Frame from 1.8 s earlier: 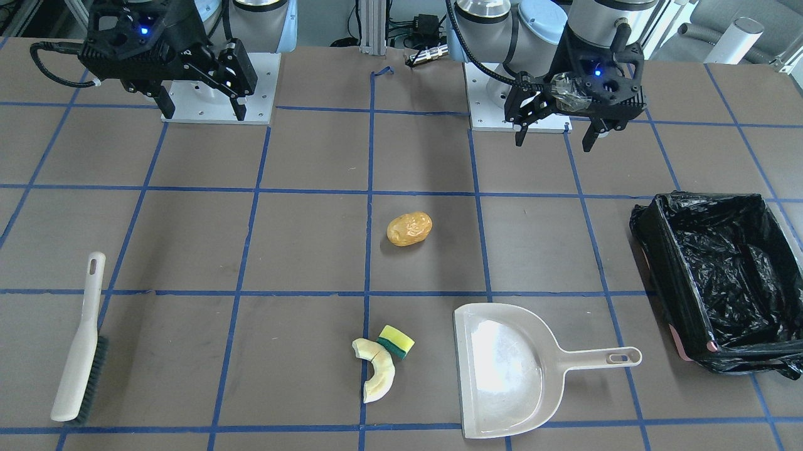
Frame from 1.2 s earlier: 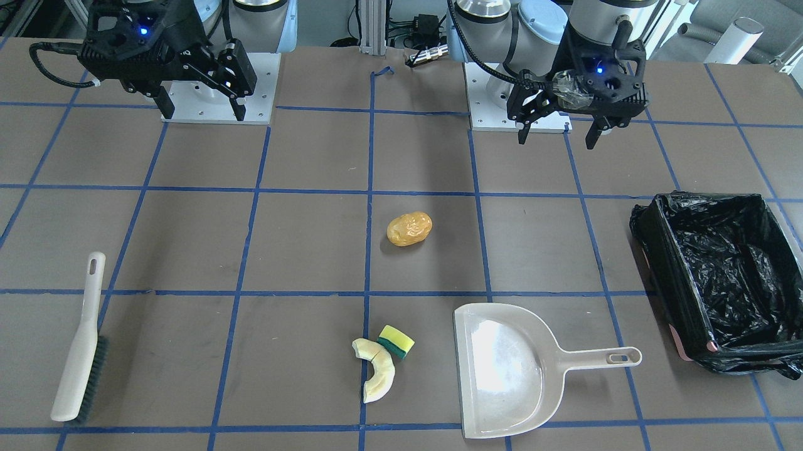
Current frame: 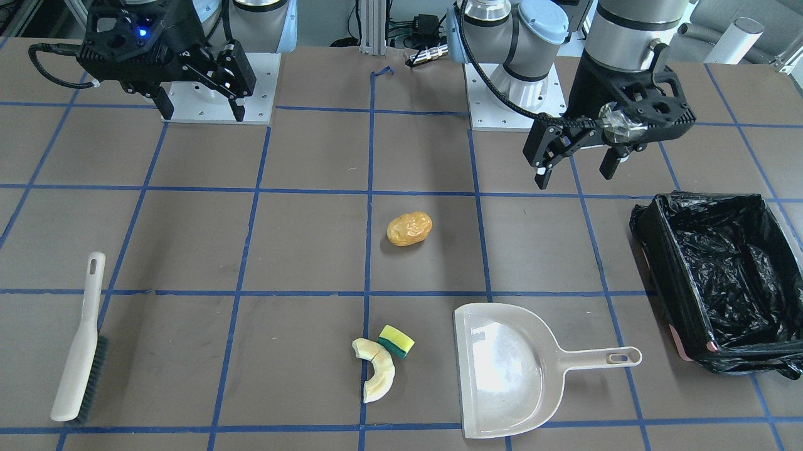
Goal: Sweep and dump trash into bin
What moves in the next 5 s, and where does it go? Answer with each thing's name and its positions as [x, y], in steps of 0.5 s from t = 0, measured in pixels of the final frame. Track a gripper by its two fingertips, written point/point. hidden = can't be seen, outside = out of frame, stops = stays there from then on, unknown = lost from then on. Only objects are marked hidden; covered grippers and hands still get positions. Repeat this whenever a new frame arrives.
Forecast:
robot's left gripper: [601, 178]/[542, 186] [617, 222]/[573, 247] [620, 250]/[591, 285] [620, 284]/[610, 327] [611, 317]/[612, 364] [610, 339]/[612, 387] [612, 354]/[615, 403] [609, 355]/[615, 404] [615, 356]/[622, 406] [603, 341]/[612, 389] [597, 339]/[605, 385]
robot's right gripper: [240, 119]/[175, 116] [239, 119]/[174, 116] [237, 121]/[172, 118] [242, 147]/[180, 143] [212, 198]/[154, 194] [136, 232]/[78, 232] [105, 260]/[52, 263] [115, 271]/[65, 273] [117, 274]/[71, 274] [116, 276]/[75, 276] [113, 277]/[79, 277]

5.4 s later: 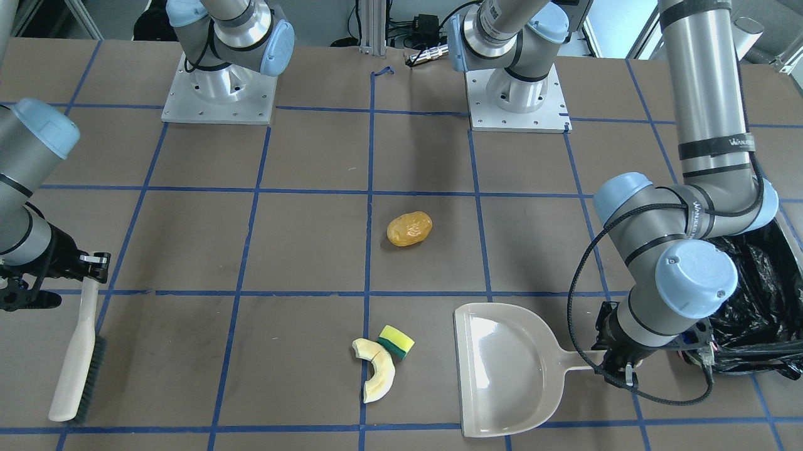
white hand brush: [79, 351] [80, 354] [141, 348] [213, 342] [285, 336] [358, 330] [411, 328] [459, 327] [500, 321] [507, 310] [458, 274]
white dustpan: [517, 367] [526, 368] [532, 368] [533, 368] [533, 368] [532, 368] [532, 368] [532, 368] [532, 368] [532, 366] [532, 350]
yellow-green sponge: [397, 340] [397, 340] [397, 340] [398, 340] [399, 341] [401, 342] [437, 345] [486, 354] [530, 369] [543, 379] [540, 363]
pale curved melon slice: [376, 370] [376, 370] [376, 370] [380, 372] [384, 376] [388, 380] [423, 386] [465, 391] [492, 393] [498, 391] [497, 375]
robot's left gripper: [595, 347]/[600, 376] [606, 356]/[610, 374] [615, 356]/[619, 374] stops
robot's right gripper: [104, 278]/[90, 278] [105, 279]/[90, 279] [157, 277]/[142, 278] [251, 252]/[237, 250] [336, 242]/[324, 239] [384, 254]/[371, 252] [423, 261]/[410, 259] [467, 258]/[454, 257] [506, 251]/[493, 251] [517, 241]/[504, 240] [491, 212]/[477, 211]

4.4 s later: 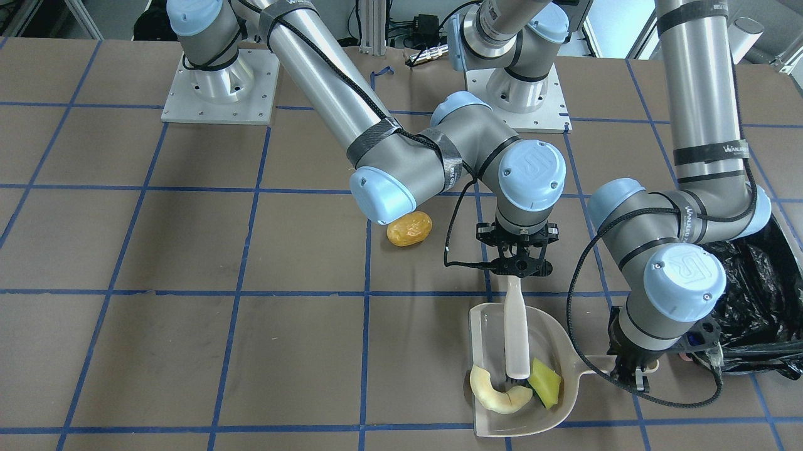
white hand brush: [516, 316] [466, 281] [417, 245] [381, 219] [355, 198] [366, 196] [378, 194] [403, 207] [435, 229] [450, 243] [459, 253]
white dustpan: [532, 368] [532, 353] [532, 338] [526, 306] [519, 275] [517, 270] [515, 266] [514, 266] [513, 268] [514, 271] [515, 274]
yellow-brown potato: [409, 228] [409, 228] [409, 228] [409, 228] [409, 228] [409, 228] [409, 228] [433, 234] [470, 242] [486, 254] [494, 267]
yellow-green sponge: [543, 382] [540, 366] [538, 349] [530, 317] [523, 285] [521, 281] [519, 277] [518, 277] [517, 279] [521, 283] [527, 288]
pale curved melon slice: [498, 393] [498, 377] [497, 362] [491, 329] [484, 296] [483, 292] [482, 288] [481, 288] [481, 290] [487, 298] [496, 307]
robot's left gripper: [612, 358]/[615, 375] [614, 357]/[617, 375] [616, 339]/[619, 356] [610, 302]/[612, 319] [594, 269]/[595, 284] [588, 256]/[589, 271] [586, 257]/[588, 272] stops
robot's right gripper: [518, 244]/[505, 244] [499, 215]/[485, 214] [434, 178]/[421, 176] [379, 147]/[366, 146] [371, 136]/[360, 134] [386, 130]/[375, 126] [405, 135]/[395, 131] [428, 153]/[417, 149] [457, 174]/[446, 171] [482, 191]/[471, 188] [487, 197]/[476, 195]

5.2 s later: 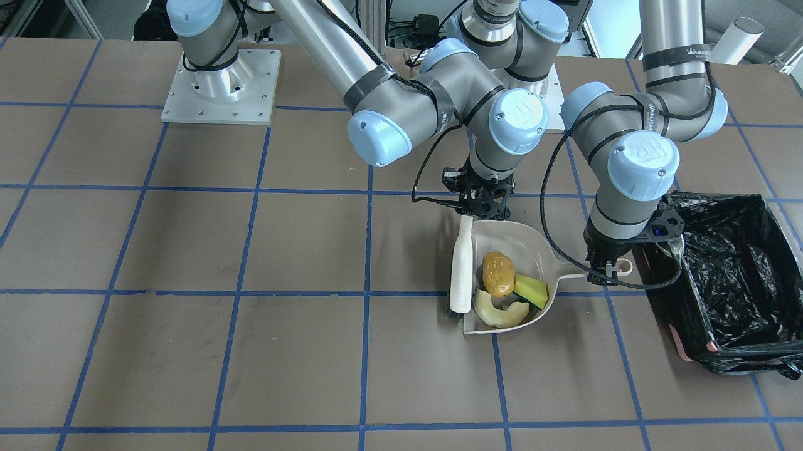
white hand brush: [463, 258] [403, 268] [286, 301] [178, 329] [85, 350] [73, 350] [75, 346] [77, 343] [80, 341] stops
white dustpan: [516, 276] [509, 278] [529, 281] [581, 276] [658, 266] [704, 253] [746, 239] [776, 235] [787, 247] [799, 259] [802, 272]
yellow-brown potato: [498, 273] [490, 274] [509, 276] [560, 270] [639, 256] [687, 242] [731, 227] [749, 220] [727, 226] [705, 231] [694, 233]
yellow-green sponge: [529, 291] [523, 294] [546, 298] [599, 296] [677, 288] [722, 274] [762, 259] [787, 249] hidden hidden hidden
pale curved melon slice: [501, 312] [490, 314] [510, 320] [561, 316] [638, 303] [683, 285] [723, 266] [752, 258] [764, 268] [776, 278] [765, 290]
robot's left gripper: [589, 265]/[591, 280] [583, 267]/[585, 282] [597, 275]/[601, 291] [668, 275]/[673, 292] [752, 272]/[758, 289] outside outside outside outside outside outside
robot's right gripper: [474, 196]/[463, 194] [417, 195]/[404, 194] [307, 216]/[293, 215] [181, 251]/[165, 251] [95, 273]/[79, 274] [96, 277]/[81, 278] [98, 275]/[83, 276] [99, 264]/[84, 263] [104, 261]/[89, 262] [105, 265]/[90, 265] [106, 268]/[92, 268]

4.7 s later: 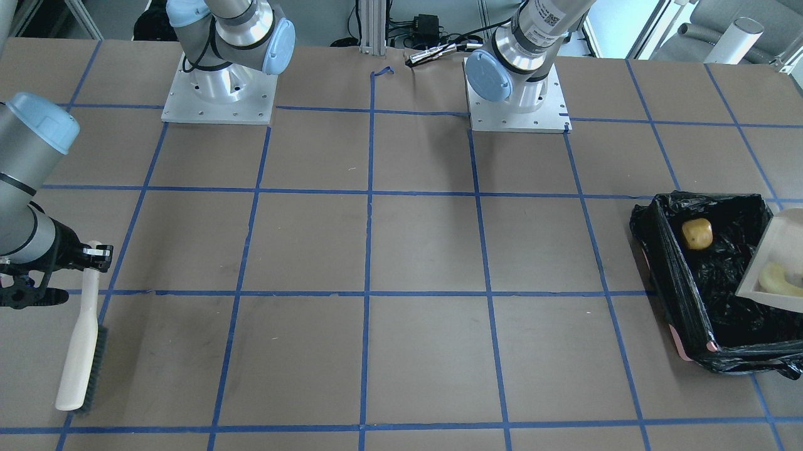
white dustpan: [802, 263] [801, 278] [799, 293] [786, 295] [764, 284] [741, 273] [665, 299] [606, 327] [564, 350] [537, 363] [529, 361]
yellow-green sponge: hidden hidden [767, 284] hidden hidden hidden [733, 309] hidden hidden hidden [733, 311]
pale curved melon slice: [780, 282] [756, 294] [732, 307] hidden hidden hidden [709, 297] hidden hidden hidden hidden
robot's left gripper: outside outside outside outside outside outside [786, 296]/[788, 315] [695, 328]/[699, 346] [643, 351]/[648, 369] [625, 359]/[629, 377] [613, 356]/[616, 374]
robot's right gripper: [105, 267]/[90, 267] [107, 268]/[92, 268] [108, 269]/[90, 269] [115, 269]/[78, 269] [107, 270]/[65, 270] [83, 246]/[19, 245] [163, 180]/[93, 175] [214, 146]/[149, 139] [213, 144]/[146, 137] [226, 147]/[160, 145] [222, 145]/[155, 144]

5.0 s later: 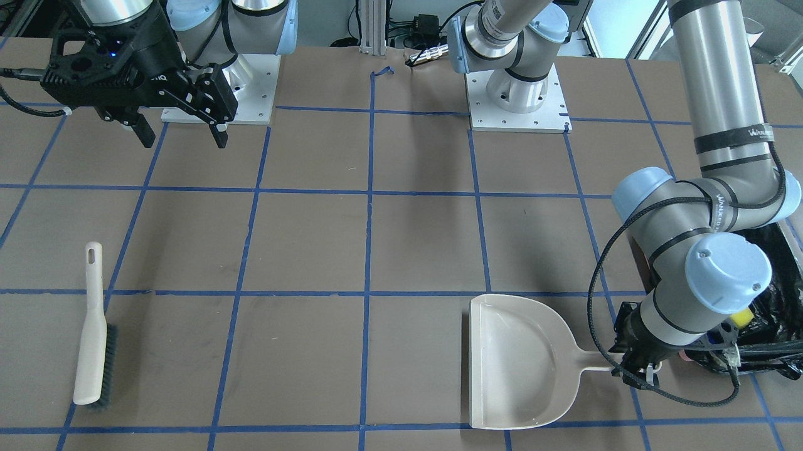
robot's left gripper: [613, 356]/[617, 374] [603, 355]/[606, 373] [602, 359]/[605, 377] [603, 363]/[606, 381] [603, 362]/[606, 380] [602, 357]/[605, 376] [604, 346]/[611, 383] [624, 337]/[629, 379] [636, 300]/[621, 340] [603, 271]/[560, 299] [567, 241]/[517, 260]

